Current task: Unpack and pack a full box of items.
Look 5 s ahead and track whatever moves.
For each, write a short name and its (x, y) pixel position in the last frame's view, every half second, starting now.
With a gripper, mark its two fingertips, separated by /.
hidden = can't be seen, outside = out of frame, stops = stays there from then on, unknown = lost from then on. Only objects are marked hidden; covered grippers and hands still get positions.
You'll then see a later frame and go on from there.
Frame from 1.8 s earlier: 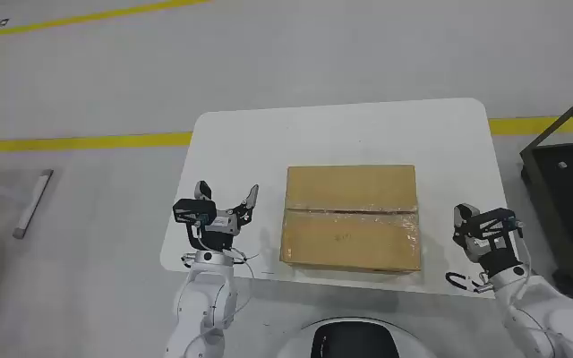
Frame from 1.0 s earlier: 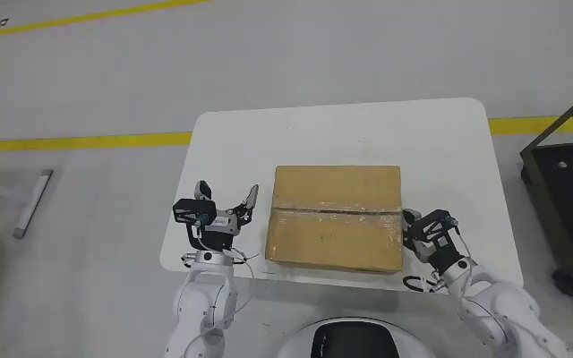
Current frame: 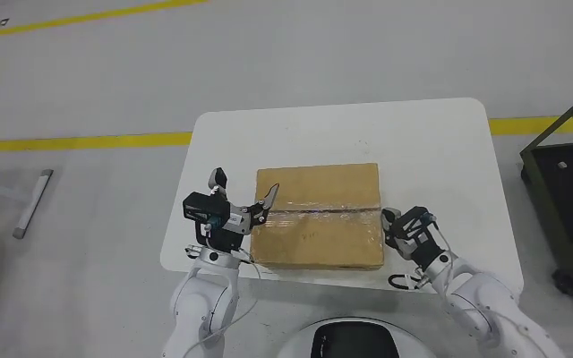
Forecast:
clear packing tape strip: (317, 211) (312, 213) (311, 213) (311, 213) (311, 213) (311, 213) (310, 213) (309, 213) (290, 210) (247, 200) (214, 197)
robot's left gripper: (217, 170)/(281, 188) (264, 166)/(327, 202) (309, 182)/(361, 228) (335, 192)/(384, 247) (352, 201)/(392, 247) (346, 202)/(382, 244) (344, 205)/(370, 233) (347, 212)/(357, 223) (338, 196)/(338, 196) (241, 165)/(241, 166) (175, 168)/(176, 168)
robot's right gripper: (378, 213)/(378, 213) (401, 203)/(401, 203) (434, 202)/(434, 201) (436, 206)/(436, 206) (440, 208)/(440, 208) (441, 208)/(441, 208) (440, 209)/(440, 208) (439, 209)/(439, 209) (432, 204)/(432, 204) (414, 204)/(415, 203) (408, 205)/(408, 205)

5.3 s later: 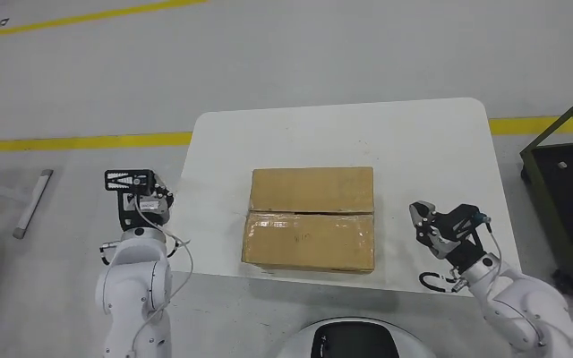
brown cardboard box: (310, 220) (310, 220) (310, 220) (310, 220) (310, 220) (313, 214) (318, 217) (323, 221) (323, 210) (323, 205) (323, 205)
clear packing tape strip: (203, 200) (235, 208) (236, 209) (236, 209) (236, 210) (236, 211) (240, 214) (243, 218) stops
robot's left gripper: (155, 176)/(157, 176) (98, 198)/(162, 189) (240, 178)/(295, 213) (298, 179)/(336, 228) (290, 173)/(321, 220) (294, 170)/(316, 208) (318, 194)/(318, 195) (318, 167)/(328, 186) (311, 109)/(333, 158) (310, 107)/(328, 155) (296, 108)/(328, 154)
robot's right gripper: (407, 206)/(408, 205) (410, 207)/(410, 207) (428, 206)/(429, 205) (438, 207)/(439, 207) (442, 209)/(443, 209) (441, 210)/(441, 210) (438, 210)/(438, 210) stops

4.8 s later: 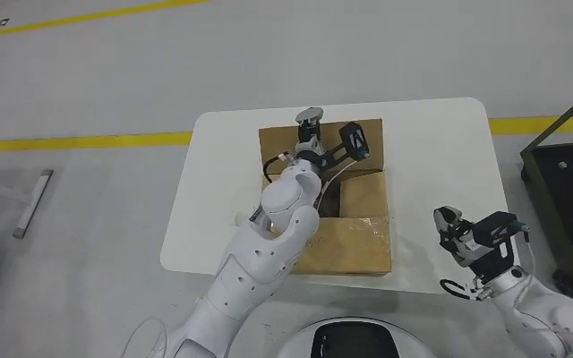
brown cardboard box: (323, 204) (323, 206) (323, 206) (323, 206) (323, 208) (320, 211) (318, 218) (319, 215) (321, 212) (324, 209) (326, 207)
robot's left gripper: (310, 107)/(330, 155) (271, 127)/(322, 165) (236, 163)/(295, 191) (235, 164)/(295, 192) (235, 164)/(295, 192) (235, 164)/(295, 192) (235, 164)/(295, 192) (244, 159)/(302, 190) (264, 125)/(311, 161) (270, 111)/(309, 150) (275, 110)/(310, 150)
robot's right gripper: (432, 210)/(432, 210) (429, 215)/(429, 214) (421, 218)/(422, 218) (387, 229)/(394, 215) (379, 228)/(390, 212) (374, 233)/(382, 218) (370, 245)/(375, 232) (368, 242)/(368, 242) (379, 238)/(379, 237) (391, 238)/(391, 238) (391, 240)/(391, 240)

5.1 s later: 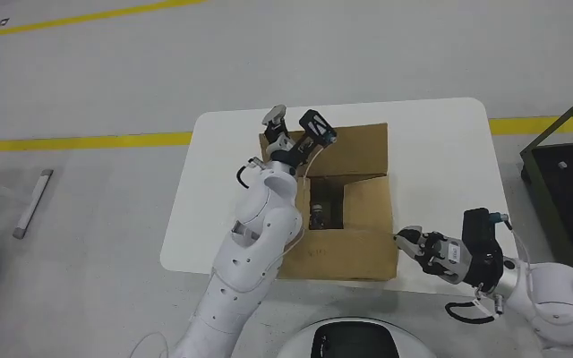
brown cardboard box: (327, 207) (330, 200) (329, 205) (329, 215) (329, 216) (330, 220) (331, 227) (334, 251) stops
robot's left gripper: (273, 107)/(311, 147) (260, 124)/(310, 168) (274, 157)/(318, 206) (284, 166)/(326, 216) (302, 178)/(338, 233) (315, 189)/(345, 249) (313, 199)/(343, 262) (292, 182)/(331, 239) (288, 179)/(329, 234) (281, 174)/(325, 226) (275, 168)/(323, 217)
robot's right gripper: (392, 238)/(392, 238) (403, 238)/(403, 237) (398, 245)/(398, 245) (394, 246)/(394, 246) (396, 252)/(398, 247) (429, 244)/(435, 220) (391, 245)/(391, 245) (380, 278)/(380, 277) (376, 276)/(376, 275) (377, 263)/(377, 263) (382, 218)/(382, 217)

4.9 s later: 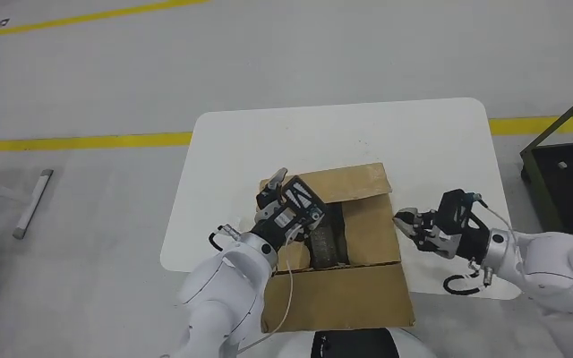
brown cardboard box: (333, 248) (333, 248) (331, 228) (331, 234) (331, 228) (331, 227) (322, 229) (313, 232) (305, 229) (304, 227) (319, 226)
clear packing tape strip: (247, 224) (247, 224) (247, 224) (247, 224) (247, 224) (247, 224) (244, 221) (240, 214) (238, 206) (241, 199) hidden
clear plastic water bottle: (322, 235) (322, 235) (322, 235) (322, 235) (322, 235) (322, 235) (319, 238) (310, 240) (304, 237) (302, 234) (322, 233)
robot's left gripper: (276, 169)/(323, 218) (272, 170)/(321, 217) (272, 170)/(321, 217) (265, 172)/(315, 218) (262, 172)/(313, 216) (264, 170)/(316, 212) (264, 170)/(316, 212) (266, 191)/(306, 231) (266, 194)/(297, 231) (273, 201)/(273, 202) (273, 182)/(274, 183)
robot's right gripper: (390, 220)/(390, 220) (363, 192)/(364, 192) (366, 139)/(367, 139) (354, 146)/(354, 146) (377, 132)/(377, 132) (407, 191)/(407, 191) (380, 232)/(380, 232) (398, 221)/(399, 221) (408, 221)/(408, 221) (409, 218)/(409, 218) (412, 207)/(412, 206)

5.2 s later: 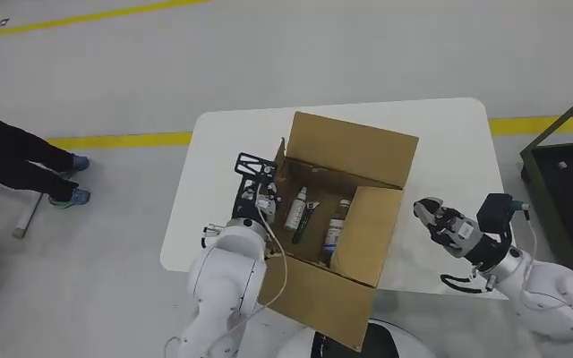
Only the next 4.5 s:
brown cardboard box: (328, 226) (321, 226) (318, 226) (317, 225) (310, 221) (304, 216) stops
clear plastic water bottle: (336, 233) (316, 230) (327, 232) (316, 230) (314, 228) (312, 226) (304, 226) stops
small white spray bottle: (296, 209) (296, 209) (296, 209) (295, 210) (287, 212) (278, 214) hidden hidden hidden (278, 214)
dark green tube: (304, 222) (304, 222) (304, 222) (303, 222) (296, 222) (289, 223) (289, 223) hidden hidden (289, 223)
robot's left gripper: (268, 178)/(269, 179) (204, 156)/(256, 180) (186, 166)/(236, 190) (187, 174)/(235, 198) (164, 170)/(222, 190) (160, 163)/(224, 186) (261, 166)/(317, 208) (286, 175)/(338, 218) (312, 199)/(346, 205) (312, 221)/(346, 223)
robot's right gripper: (411, 204)/(411, 204) (395, 211)/(395, 210) (398, 203)/(398, 203) (415, 205)/(415, 205) (389, 205)/(390, 205) (370, 190)/(370, 190) (395, 189)/(395, 189) (423, 204)/(424, 204) (418, 218)/(418, 218) (405, 226)/(405, 226)

